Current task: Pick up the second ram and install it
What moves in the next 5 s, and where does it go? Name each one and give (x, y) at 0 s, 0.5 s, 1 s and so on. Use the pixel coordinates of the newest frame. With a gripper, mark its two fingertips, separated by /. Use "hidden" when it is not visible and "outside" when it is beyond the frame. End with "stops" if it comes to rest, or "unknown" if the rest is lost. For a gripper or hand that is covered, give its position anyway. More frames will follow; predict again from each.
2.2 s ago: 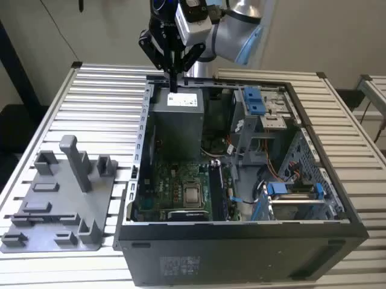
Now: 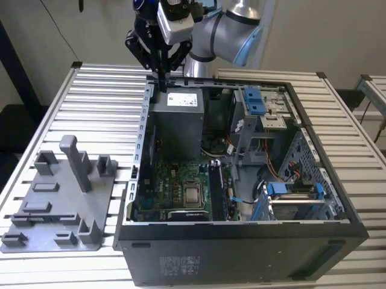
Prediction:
black two-finger gripper: (162, 92)/(165, 92) (153, 92)/(157, 92) (145, 93)/(148, 93) (137, 93)/(140, 93) (128, 94)/(132, 94) (120, 95)/(124, 95) (112, 95)/(116, 95) (103, 96)/(107, 96) (94, 96)/(98, 96) (85, 97)/(89, 97) (76, 97)/(79, 97)

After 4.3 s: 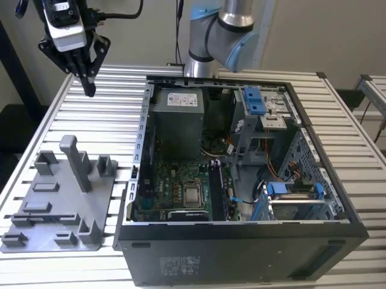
black two-finger gripper: (89, 96)/(92, 96) (79, 97)/(83, 97) (70, 98)/(74, 97) (61, 98)/(65, 98) (52, 99)/(55, 98) (48, 99)/(52, 99) (46, 101)/(49, 100) (43, 105)/(47, 105) (37, 112)/(41, 111) (31, 119)/(35, 118) (25, 127)/(28, 126)

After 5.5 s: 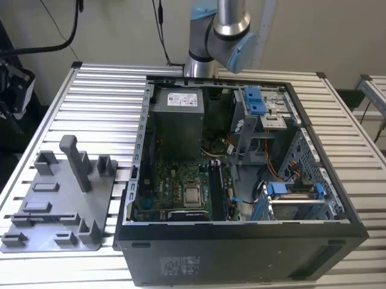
black two-finger gripper: (18, 134)/(22, 134) (12, 142)/(15, 141) (6, 149)/(9, 148) (3, 152)/(7, 151) stops

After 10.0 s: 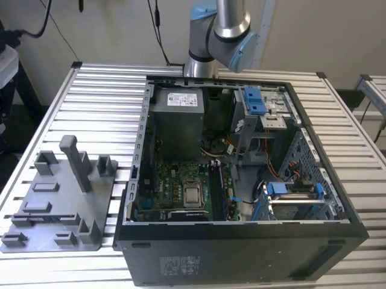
black two-finger gripper: (5, 153)/(8, 151) (5, 153)/(8, 151) (5, 153)/(8, 151) (5, 153)/(8, 151) (5, 154)/(8, 150) (3, 157)/(11, 146) stops

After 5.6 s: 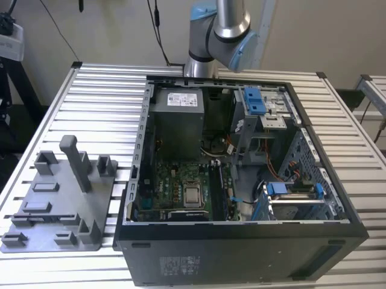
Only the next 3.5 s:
black two-finger gripper: (2, 160)/(13, 143) (4, 162)/(15, 145) (6, 164)/(17, 148) (8, 166)/(19, 150) (11, 170)/(22, 154) (14, 174)/(25, 157) (17, 177)/(26, 161) (17, 181)/(27, 165)

